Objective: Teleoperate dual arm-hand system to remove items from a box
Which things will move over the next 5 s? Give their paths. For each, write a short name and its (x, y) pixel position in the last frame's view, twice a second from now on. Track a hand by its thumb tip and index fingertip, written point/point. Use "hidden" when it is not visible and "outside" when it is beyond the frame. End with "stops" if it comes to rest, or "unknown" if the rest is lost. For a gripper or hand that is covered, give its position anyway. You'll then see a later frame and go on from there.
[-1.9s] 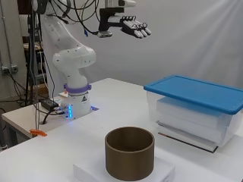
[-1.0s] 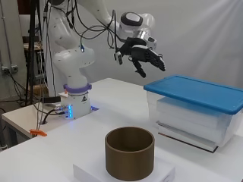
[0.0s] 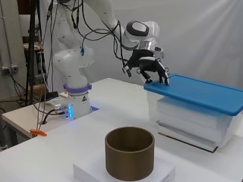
blue plastic lid: (201, 92) (202, 90) (204, 84) (209, 76) (219, 63) (225, 96) (225, 96) (225, 96) (225, 96) (225, 96) (228, 97)
five-fingered robot hand: (150, 83)/(168, 83) (152, 78)/(168, 78) (155, 68)/(170, 67) (161, 55)/(175, 50) (190, 16)/(187, 10) (181, 28)/(183, 22) (167, 45)/(175, 41) (162, 66)/(175, 63) (169, 77)/(179, 75) (169, 80)/(176, 78) (172, 88)/(179, 86)

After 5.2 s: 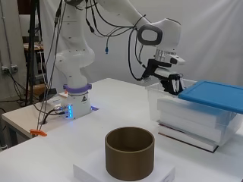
red snack packet: hidden (193, 94) (193, 94) (195, 94) (197, 94) (196, 86) (194, 72) (150, 51) (101, 118) (168, 104) (154, 122)
five-fingered robot hand: (175, 93)/(183, 91) (190, 79)/(203, 80) (187, 71)/(204, 75) (182, 86)/(198, 90) (188, 92)/(206, 97) (192, 83)/(209, 87) (192, 71)/(204, 72) (147, 48)/(156, 50) (109, 124)/(102, 119) (167, 103)/(174, 106) (152, 110)/(159, 113)

